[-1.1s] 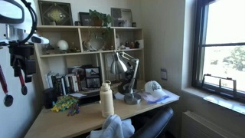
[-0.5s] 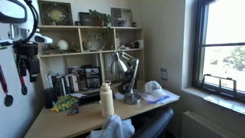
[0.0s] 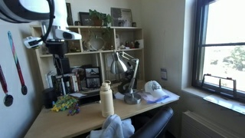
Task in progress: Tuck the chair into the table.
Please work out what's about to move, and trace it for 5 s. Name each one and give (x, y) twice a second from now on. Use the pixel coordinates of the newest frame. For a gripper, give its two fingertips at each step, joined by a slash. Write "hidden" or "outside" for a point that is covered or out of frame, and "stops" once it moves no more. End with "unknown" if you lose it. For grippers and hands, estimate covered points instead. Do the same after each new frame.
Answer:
black office chair: (145, 126) (145, 126) (145, 126) (145, 126) (145, 126) (145, 126) (145, 126) (143, 125) (140, 125) (133, 124) (121, 123)
light grey garment: (114, 128) (114, 128) (114, 128) (114, 128) (114, 128) (114, 128) (114, 128) (114, 128) (113, 128) (114, 127) (124, 125)
gripper: (67, 81)/(61, 75) (94, 95)/(89, 85) (115, 118)/(107, 103) outside/(119, 122) outside/(126, 134) outside/(132, 136) outside outside outside/(129, 133) outside/(123, 126) (119, 130)/(109, 119)

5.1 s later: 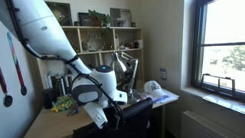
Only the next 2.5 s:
black office chair: (119, 123) (113, 122) stops
gripper: (117, 128)/(107, 118) (110, 124)/(101, 115) (110, 124)/(101, 115) (109, 125)/(100, 117) (103, 123)/(94, 116) (97, 108)/(86, 102)

